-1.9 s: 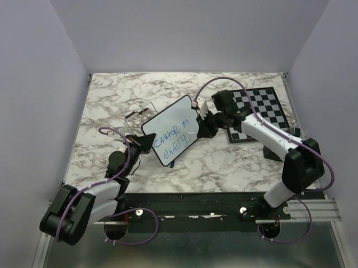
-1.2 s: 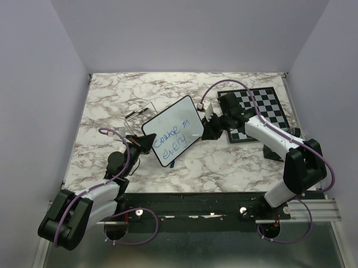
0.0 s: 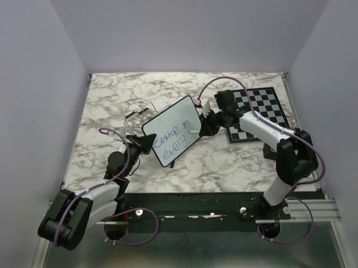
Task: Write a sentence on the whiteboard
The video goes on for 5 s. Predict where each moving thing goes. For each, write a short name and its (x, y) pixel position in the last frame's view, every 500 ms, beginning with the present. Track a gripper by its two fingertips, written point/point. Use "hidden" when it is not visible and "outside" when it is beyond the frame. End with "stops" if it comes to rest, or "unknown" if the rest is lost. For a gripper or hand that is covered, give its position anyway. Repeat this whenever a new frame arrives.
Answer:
robot's right gripper: (201, 134)/(201, 133) (199, 134)/(200, 133) (198, 134)/(199, 134) (199, 138)/(200, 137) (201, 138)/(201, 137) (200, 143)/(201, 142) (200, 135)/(201, 135) (201, 133)/(202, 132) (203, 129)/(204, 128) (202, 130)/(203, 129) (205, 137)/(205, 136)

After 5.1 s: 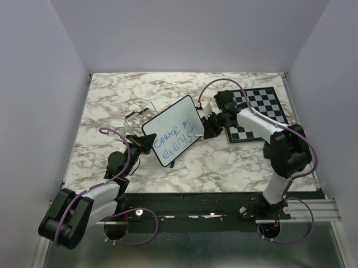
white marker pen: (204, 135) (204, 132) (205, 129) (206, 127) (206, 128) (206, 130) (207, 130) (207, 128) (207, 126) (207, 126) (208, 130)
robot's right gripper: (205, 137)/(206, 136) (205, 135)/(206, 134) (207, 131)/(207, 130) (206, 128)/(206, 127) (205, 130)/(206, 129) (207, 133)/(207, 132) (207, 132)/(208, 132) (207, 130)/(208, 129) (207, 128)/(207, 127) (206, 127)/(207, 126) (209, 134)/(209, 133)

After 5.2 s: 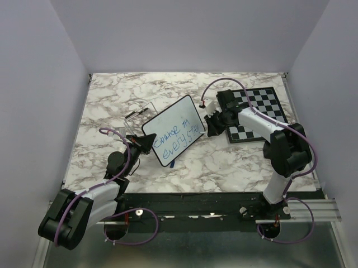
small whiteboard: (173, 131) (173, 131) (173, 131) (173, 131) (173, 131) (173, 131) (173, 129) (170, 121) (152, 102) (144, 100) (144, 106)
white marker pen: (209, 132) (206, 124) (208, 124) (210, 122) (210, 126) (212, 125) (216, 120) (219, 120) (219, 121) stops
wire easel stand with black feet: (140, 116) (140, 116) (140, 116) (140, 116) (140, 116) (140, 116) (140, 116) (141, 117) (145, 124) stops
robot's left gripper: (155, 133)/(155, 133) (155, 133)/(155, 133) (155, 133)/(155, 133) (155, 133)/(155, 133) (155, 133)/(155, 133) (155, 133)/(155, 133) (155, 134)/(155, 134) (153, 121)/(153, 121) (137, 100)/(137, 100) (126, 101)/(126, 101) (125, 106)/(125, 106)
robot's right gripper: (209, 134)/(209, 134) (206, 126)/(207, 125) (208, 126)/(208, 126) (210, 125)/(210, 124) (209, 129)/(210, 128) (207, 130)/(208, 129) (217, 120)/(217, 120) (222, 122)/(222, 122) (221, 123)/(222, 122) stops

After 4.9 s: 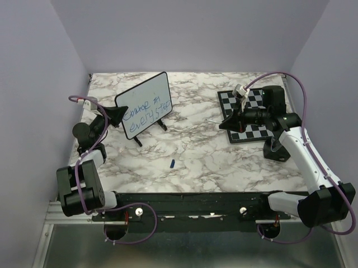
small whiteboard: (144, 105) (144, 108) (140, 111) (140, 112) (139, 113) (137, 111) (137, 110) (136, 110) (129, 107) (125, 103) (123, 100)
wire easel stand with black feet: (145, 124) (145, 124) (145, 124) (145, 124) (145, 124) (143, 122) (142, 121) (142, 121) (135, 117) (130, 113) (125, 112)
robot's left gripper: (126, 105)/(126, 105) (125, 108)/(125, 108) (121, 110)/(121, 110) (121, 113)/(121, 113) (116, 114)/(116, 114) (115, 111)/(115, 111) (114, 110)/(114, 110) (113, 111)/(113, 112) (107, 111)/(107, 111) (101, 105)/(102, 106) (107, 102)/(108, 102)

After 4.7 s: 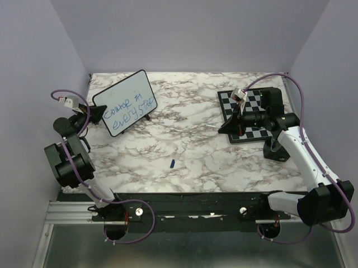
small whiteboard: (125, 103) (121, 99) (116, 95) (112, 94) (108, 96) (105, 97) (116, 98) (135, 99) (151, 100) (154, 101) (156, 102)
wire easel stand with black feet: (129, 113) (122, 111) (115, 109) (112, 108) (112, 108) (112, 108) (120, 110) (133, 113) (145, 115) (149, 116) (154, 117)
robot's left gripper: (103, 104)/(104, 105) (107, 101)/(108, 101) (98, 90)/(98, 90) (93, 91)/(93, 91) (86, 96)/(86, 96) (83, 99)/(83, 99) (89, 101)/(89, 101) (112, 103)/(112, 103) (145, 105)/(145, 105) (151, 93)/(151, 93) (138, 96)/(138, 96)

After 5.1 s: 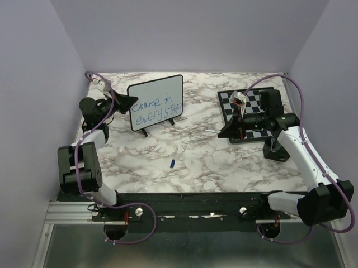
small whiteboard: (156, 103) (151, 104) (148, 105) (147, 106) (147, 106) (147, 108) stops
robot's left gripper: (137, 97)/(137, 97) (127, 103)/(127, 103) (125, 101)/(125, 101) (124, 104)/(124, 104) (123, 105)/(124, 106) (120, 105)/(123, 107) (107, 107)/(117, 109) (88, 101)/(99, 99) (110, 100)/(123, 100) (160, 137)/(175, 139) (167, 160)/(181, 163)

